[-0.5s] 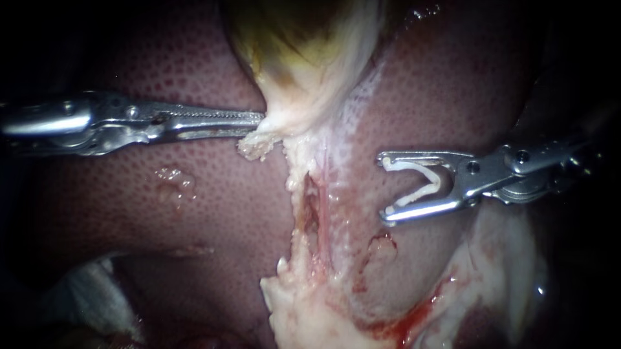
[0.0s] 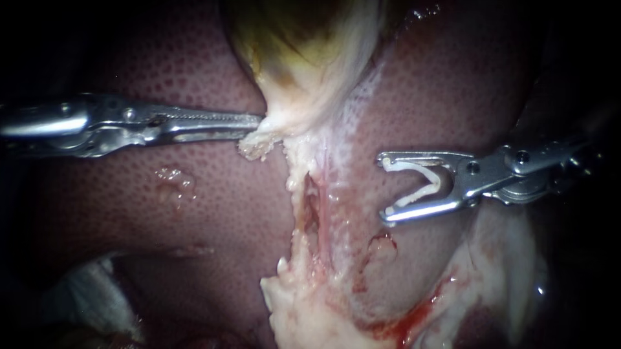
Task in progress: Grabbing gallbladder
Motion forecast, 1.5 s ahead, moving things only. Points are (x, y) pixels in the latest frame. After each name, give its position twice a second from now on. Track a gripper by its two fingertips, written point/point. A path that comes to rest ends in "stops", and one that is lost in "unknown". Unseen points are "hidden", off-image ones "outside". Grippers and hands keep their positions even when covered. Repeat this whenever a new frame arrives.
left gripper: (266, 119)/(266, 127) (213, 93)/(219, 140) (263, 111)/(268, 165) (267, 121)/(267, 142)

